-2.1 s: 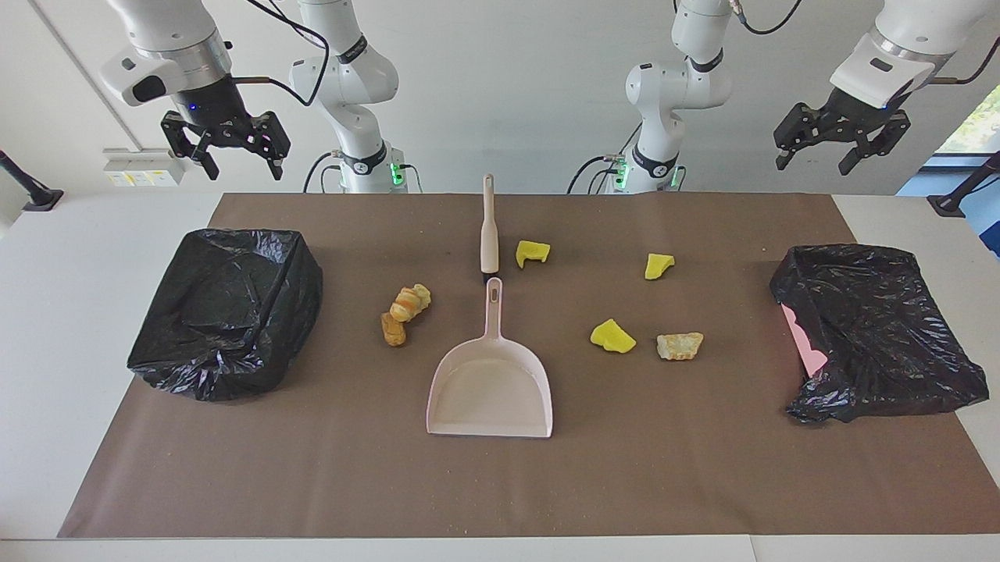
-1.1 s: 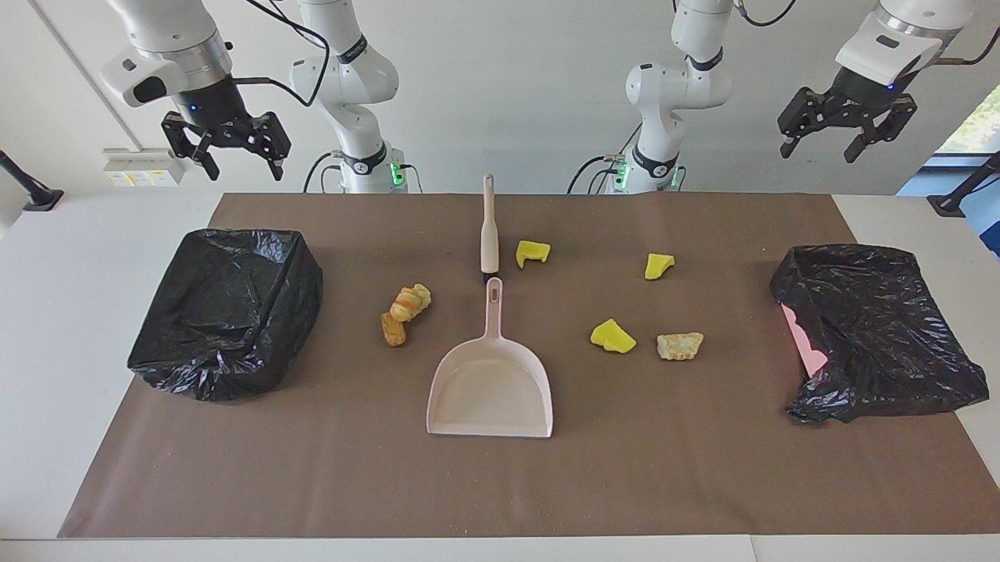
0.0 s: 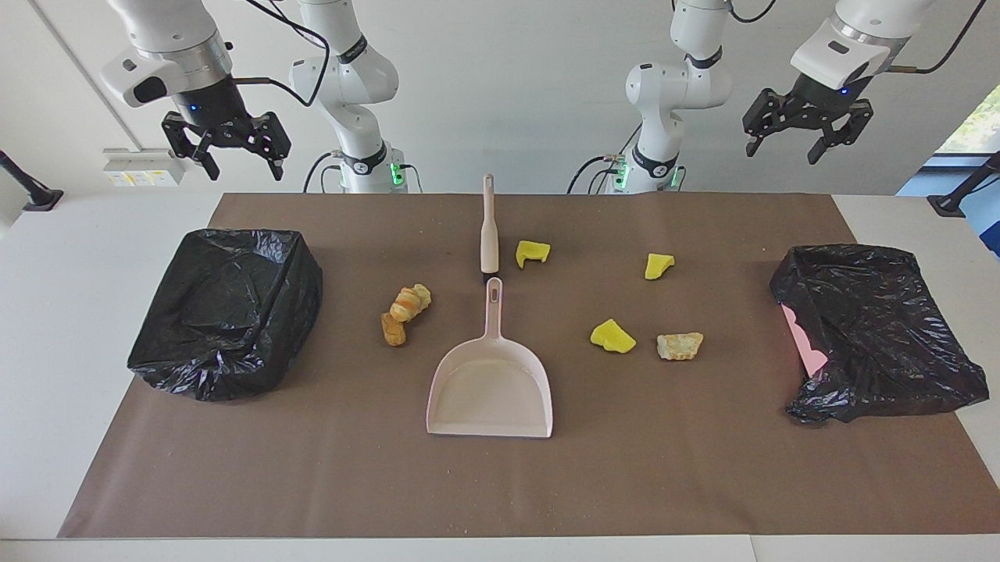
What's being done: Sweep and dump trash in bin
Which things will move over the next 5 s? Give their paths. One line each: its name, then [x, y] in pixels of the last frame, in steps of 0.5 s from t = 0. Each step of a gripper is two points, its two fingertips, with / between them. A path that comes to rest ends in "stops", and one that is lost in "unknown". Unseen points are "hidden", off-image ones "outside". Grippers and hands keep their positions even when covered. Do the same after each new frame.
beige hand brush: [489, 234] [489, 234] [489, 234] [489, 234] [489, 234] [486, 240] [515, 246] [583, 267] [643, 279] [672, 259] [672, 234]
notched yellow sponge piece: [533, 253] [533, 253] [533, 253] [533, 253] [533, 253] [533, 253] [544, 253] [603, 258] [630, 258] stops
robot's left gripper: [752, 153]/[810, 160] [617, 169]/[666, 176] [523, 175]/[564, 182] [480, 192]/[517, 198] [476, 198]/[509, 203] [487, 203]/[497, 205] [507, 206]/[517, 206] [566, 226]/[576, 224] [617, 237]/[627, 234] [642, 214]/[652, 209] [635, 199]/[643, 193]
robot's right gripper: [219, 176]/[278, 177] [219, 176]/[278, 177] [219, 176]/[278, 177] [219, 176]/[278, 177] [219, 177]/[278, 177] [220, 177]/[279, 177] [235, 180]/[293, 179] [277, 206]/[333, 202] [391, 270]/[441, 270] [472, 311]/[516, 309] [477, 314]/[519, 314]

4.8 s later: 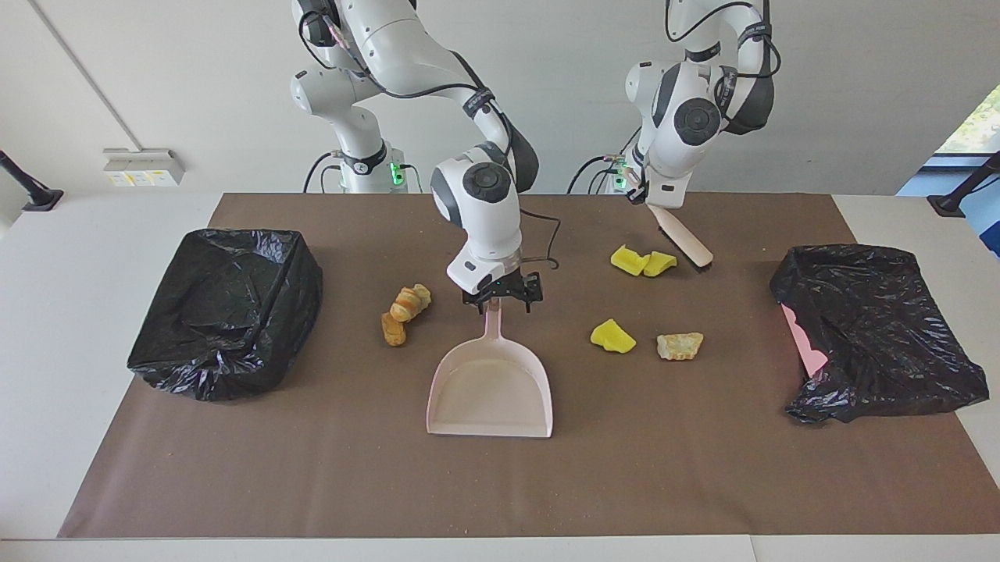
beige hand brush: [680, 236] [658, 236] [630, 262] [629, 275] [677, 281] [700, 307] [650, 314] [592, 292] [570, 279] [589, 278] [620, 284]
pink dustpan: [491, 379] [492, 380] [502, 382] [502, 355] [507, 317] [514, 304] stops
notched yellow sponge piece: [628, 261] [625, 262] [600, 273] [589, 279] [589, 279] [589, 279] [589, 279] [577, 273] [549, 286] [538, 295] [536, 298]
small yellow sponge piece: [658, 265] [653, 269] [622, 295] [605, 310] [603, 314] [603, 314] [603, 315] [576, 298] stops
large yellow sponge piece: [612, 336] [612, 336] [612, 336] [612, 338] [611, 340] [611, 340] [582, 339] [541, 334] [523, 333] stops
pale cut pastry piece: [680, 345] [680, 345] [680, 345] [680, 345] [680, 345] [671, 349] [620, 354] [571, 347] [555, 340] [556, 333] [562, 326]
robot's left gripper: [641, 200]/[649, 194] [617, 206]/[624, 200] [592, 230]/[599, 225] [594, 247]/[603, 244] [655, 236]/[665, 234] [687, 270]/[698, 270] [651, 274]/[663, 275] [599, 254]/[610, 257] [559, 238]/[570, 241] [584, 221]/[594, 219] [589, 251]/[598, 248]
robot's right gripper: [483, 312]/[525, 310] [481, 316]/[514, 315] [489, 317]/[504, 316] [438, 307]/[450, 298] [447, 294]/[451, 281] stops

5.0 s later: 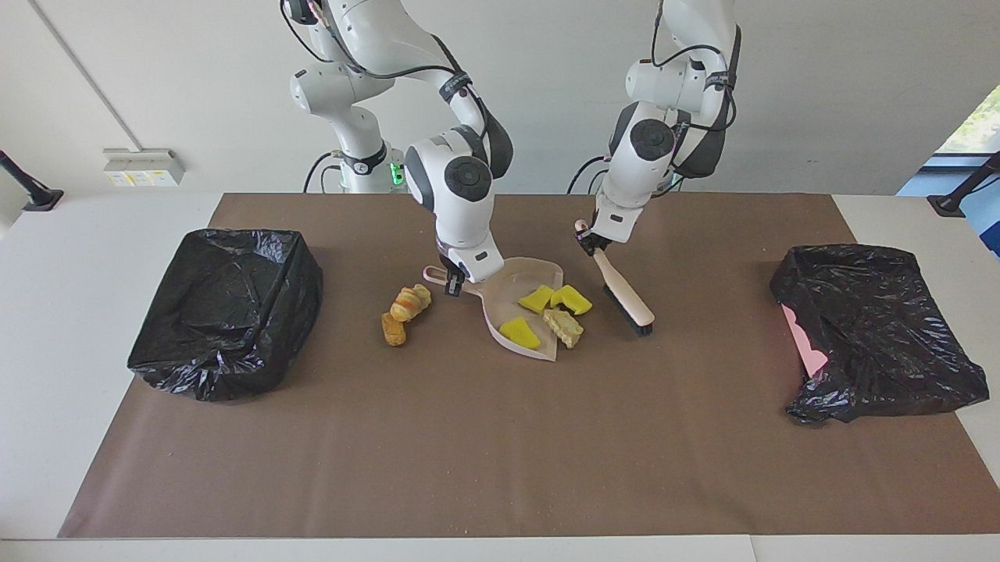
beige hand brush: [620, 286] [591, 298] [539, 275] [560, 272] [564, 263] [543, 242] [516, 220] [512, 216] stops
pink dustpan: [514, 304] [514, 304] [514, 304] [501, 304] [471, 302] [380, 292] [250, 278] [176, 270] [163, 266] [154, 262] [135, 248]
notched yellow sponge piece: [536, 298] [534, 297] [505, 287] [492, 290] [462, 286] [372, 273] [244, 257] [182, 251] [205, 249] [225, 247] [223, 249]
small yellow sponge piece: [573, 300] [566, 295] [521, 278] [515, 280] [489, 277] [406, 267] [288, 256] [225, 251] [234, 249] [247, 250] [245, 250]
large yellow sponge piece: [519, 333] [519, 333] [505, 323] [495, 324] [459, 322] [358, 310] [220, 293] [154, 284] [181, 280] [216, 275] [219, 282]
pale cut pastry piece: [562, 326] [559, 329] [517, 311] [519, 317] [486, 317] [388, 309] [254, 296] [196, 285] [220, 279] [242, 277] [244, 277]
robot's left gripper: [589, 253]/[598, 249] [576, 260]/[587, 259] [533, 236]/[544, 237] [556, 237]/[566, 236] [555, 227]/[565, 225] [525, 200]/[536, 199] [499, 182]/[509, 181] [500, 184]/[510, 184] [496, 193]/[515, 191] [542, 222]/[585, 220] [643, 216]/[693, 217]
robot's right gripper: [454, 293]/[457, 280] [454, 293]/[457, 280] [454, 293]/[457, 280] [454, 293]/[457, 280] [428, 290]/[433, 278] [316, 250]/[328, 238] [156, 231]/[171, 220] [79, 233]/[91, 221] [70, 248]/[75, 235] [62, 260]/[61, 245] [35, 248]/[32, 234]

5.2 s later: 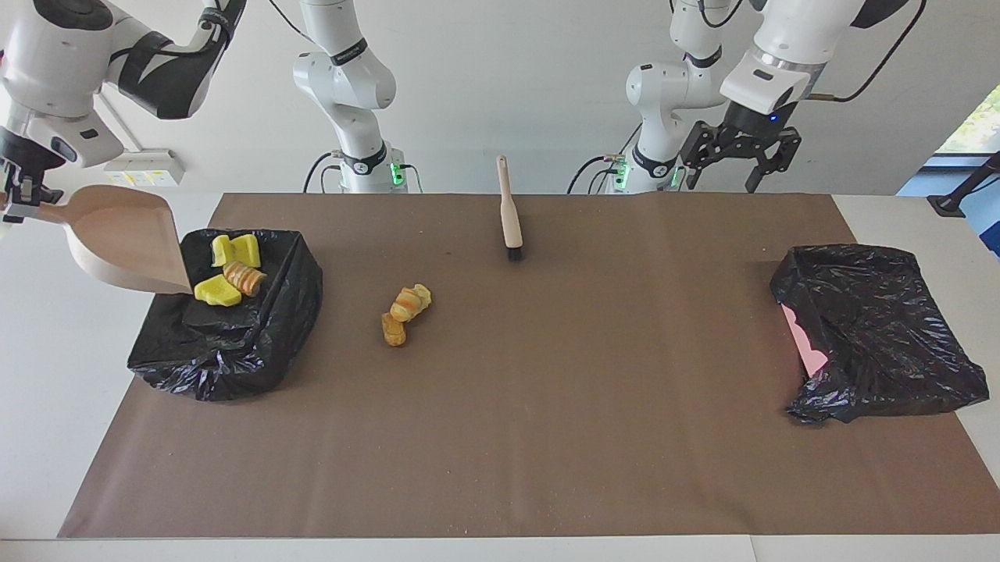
pink dustpan: [120, 236] [183, 229] [292, 259] [381, 288] [439, 322] [497, 355] [530, 372] stops
robot's left gripper: [694, 186]/[749, 189] [747, 172]/[806, 176] [759, 175]/[819, 179] [773, 179]/[833, 184] [778, 178]/[839, 184] [769, 173]/[829, 180] [774, 162]/[833, 168] [775, 151]/[835, 157] [768, 152]/[828, 159] [743, 168]/[803, 177] [626, 237]/[677, 247]
robot's right gripper: [13, 219]/[13, 204] [91, 191]/[99, 178] [225, 205]/[240, 196] [342, 220]/[359, 216] [437, 263]/[453, 261] [488, 286]/[504, 285] [525, 309]/[540, 308] [520, 309]/[535, 308] [490, 279]/[534, 275] [470, 196]/[514, 189] [482, 174]/[520, 166]

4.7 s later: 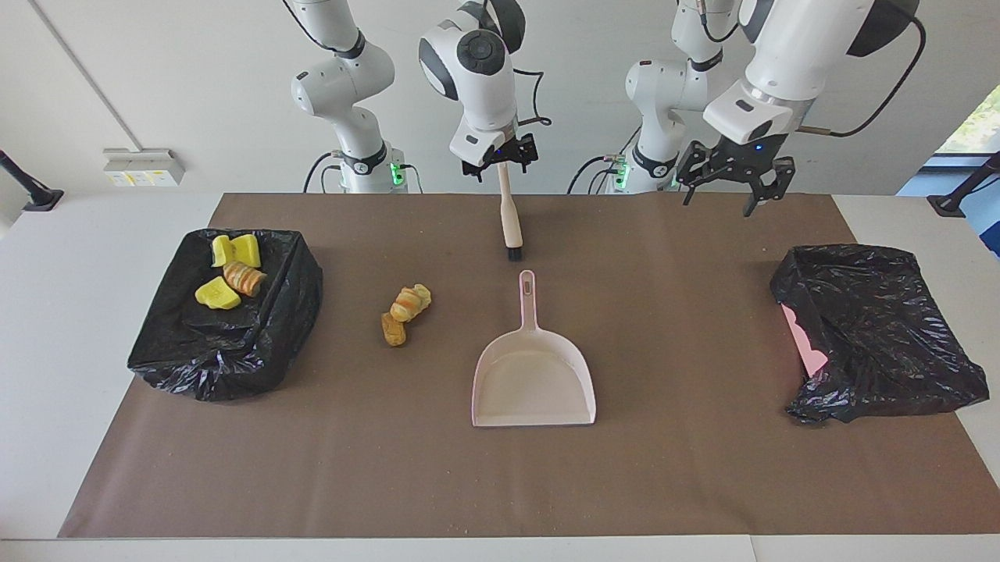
beige hand brush: [509, 214] [509, 214] [509, 214] [509, 214] [511, 214] [511, 214] [508, 211] [469, 196] [381, 222] [368, 270] [382, 292]
pink dustpan: [533, 370] [533, 370] [533, 370] [533, 370] [533, 370] [530, 371] [540, 383] [543, 374] [541, 350] [521, 319] [511, 302]
robot's left gripper: [691, 201]/[747, 211] [581, 254]/[630, 264] [517, 287]/[559, 294] [511, 298]/[553, 304] [516, 304]/[550, 309] [522, 307]/[545, 310] [539, 316]/[554, 318] [571, 309]/[585, 316] [586, 299]/[596, 309] [570, 276]/[577, 287] [561, 266]/[568, 276]
robot's right gripper: [481, 180]/[521, 171] [483, 179]/[519, 172] [489, 187]/[523, 180] [488, 184]/[521, 178] [500, 183]/[509, 181] [500, 183]/[510, 181] [497, 179]/[507, 178] [460, 160]/[470, 159] [380, 176]/[391, 175] [368, 228]/[379, 228] [372, 249]/[383, 249]

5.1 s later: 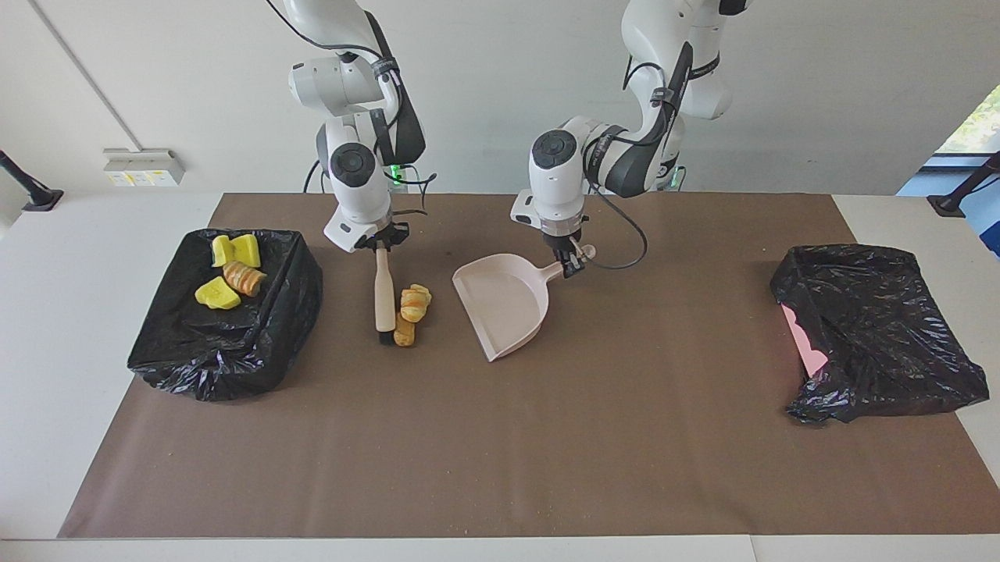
beige hand brush: [384, 295] [454, 269] [475, 253] [438, 225] [456, 213] [480, 224] [496, 232] stops
pink dustpan: [509, 300] [510, 301] [514, 309] [536, 320] [613, 312] [716, 281] [809, 258] [890, 247] [923, 245] stops
striped croissant piece: [412, 304] [476, 277] [504, 275] [526, 287] [599, 280] [692, 252] [776, 234] [847, 231] [875, 233] [850, 258] [827, 279]
pale bread piece: [420, 297] [496, 283] [520, 293] [543, 306] [619, 298] [720, 265] [811, 240] [887, 229] [916, 228] [891, 253] [861, 279]
golden brown nugget: [403, 329] [486, 311] [509, 335] [533, 351] [608, 345] [721, 312] [820, 287] [901, 277] [928, 278] stops
robot's left gripper: [561, 266]/[568, 276] [562, 267]/[568, 277] [566, 275]/[572, 285] [593, 289]/[600, 300] [670, 284]/[678, 296] [772, 251]/[782, 262] [868, 209]/[883, 219] [952, 189]/[969, 197] [998, 195]/outside [998, 184]/outside [998, 170]/outside
robot's right gripper: [379, 250]/[390, 249] [445, 226]/[455, 223] [460, 208]/[470, 204] [426, 174]/[437, 172] [451, 166]/[462, 166] [482, 180]/[493, 179] [497, 193]/[507, 193] [496, 199]/[506, 199] [497, 203]/[520, 202] [454, 235]/[495, 236] [376, 251]/[421, 254]

